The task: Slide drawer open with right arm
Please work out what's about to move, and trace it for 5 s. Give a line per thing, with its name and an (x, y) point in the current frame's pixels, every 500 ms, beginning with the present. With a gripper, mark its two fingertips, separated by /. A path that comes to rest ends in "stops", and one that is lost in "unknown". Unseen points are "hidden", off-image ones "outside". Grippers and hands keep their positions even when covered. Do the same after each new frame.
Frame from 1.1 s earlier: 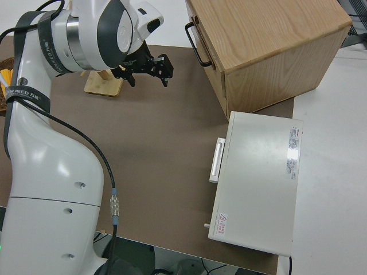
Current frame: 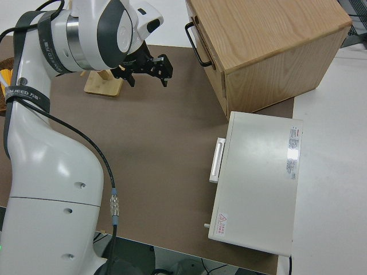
wooden drawer with black handle: (242, 34) (242, 34) (242, 34) (242, 34) (242, 34) (242, 34) (242, 34) (241, 35) (240, 35) (224, 42) (198, 52)
robot's right gripper: (166, 85)/(135, 85) (173, 78)/(143, 81) (174, 59)/(150, 72) (168, 34)/(155, 57) (173, 27)/(171, 51) (182, 30)/(183, 52) (191, 32)/(192, 53) (200, 36)/(201, 49) (201, 41)/(201, 45) (186, 47)/(187, 51) (155, 59)/(157, 62)

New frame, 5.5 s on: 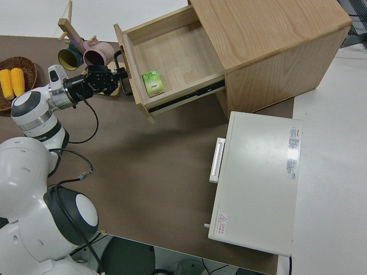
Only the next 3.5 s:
robot's right gripper: (125, 70)/(127, 74) (122, 70)/(125, 74) (110, 64)/(121, 80) (105, 73)/(111, 89) (102, 87)/(93, 98) (112, 87)/(91, 89) (147, 78)/(119, 75) (174, 75)/(144, 71)

